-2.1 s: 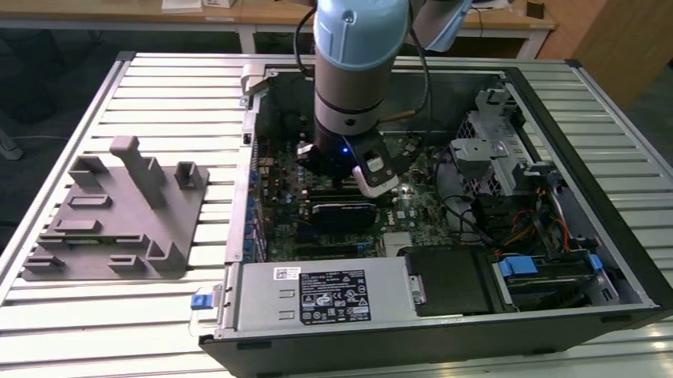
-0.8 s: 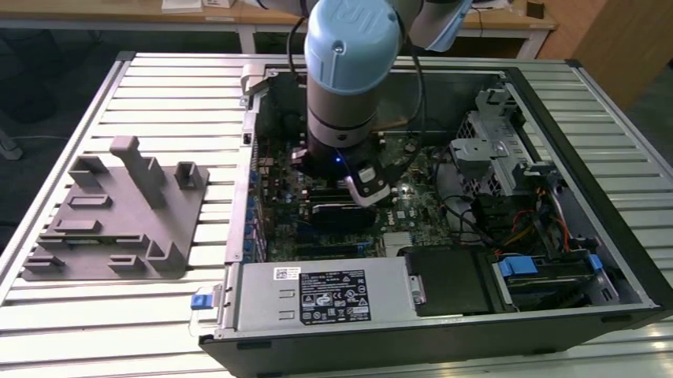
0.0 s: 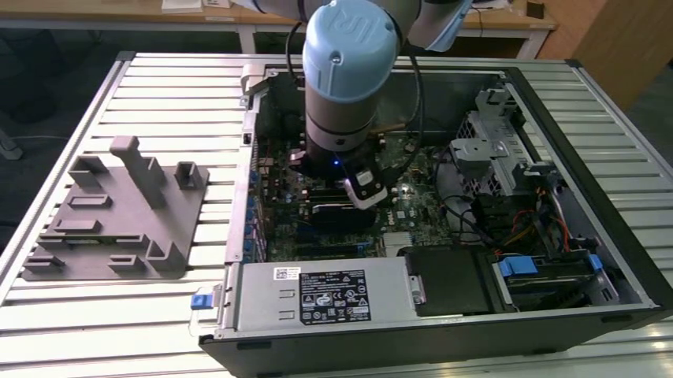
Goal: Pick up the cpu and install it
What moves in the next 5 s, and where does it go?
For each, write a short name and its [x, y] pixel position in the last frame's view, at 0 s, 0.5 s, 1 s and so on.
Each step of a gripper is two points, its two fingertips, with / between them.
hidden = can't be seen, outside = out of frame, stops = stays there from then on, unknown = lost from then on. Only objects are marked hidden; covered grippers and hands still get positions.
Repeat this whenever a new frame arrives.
gripper: [329, 182]/[329, 182] [329, 182]/[329, 182] [329, 179]/[329, 179] [330, 174]/[329, 174] [330, 168]/[330, 168] [331, 164]/[331, 164] [334, 163]/[333, 163] [339, 165]/[338, 165] [344, 167]/[344, 167] [349, 169]/[349, 169] [349, 171]/[349, 171]

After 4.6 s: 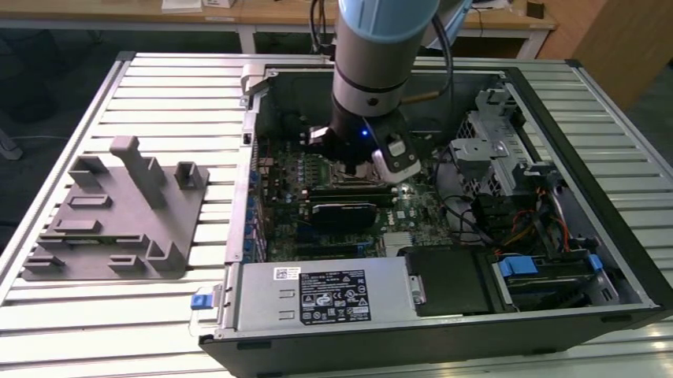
gripper: [349, 169]/[349, 169] [349, 172]/[349, 172] [347, 175]/[347, 175] [342, 178]/[342, 178] [339, 180]/[339, 180] [339, 184]/[338, 184] [338, 186]/[337, 186] [336, 187]/[336, 187] [333, 186]/[333, 186] stops

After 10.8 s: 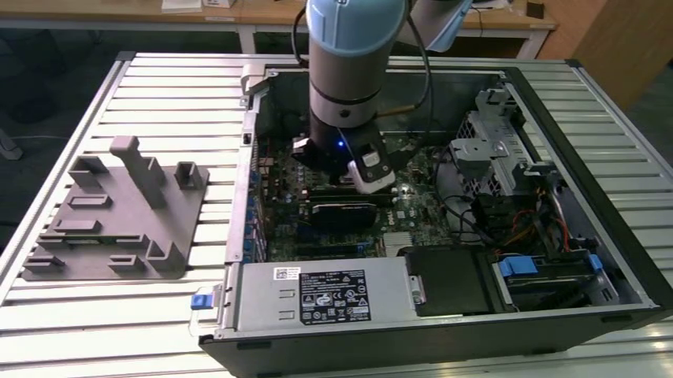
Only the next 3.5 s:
gripper: [334, 180]/[334, 180] [336, 175]/[336, 175] [339, 171]/[338, 171] [342, 168]/[342, 168] [347, 166]/[347, 166] [353, 165]/[353, 165] stops

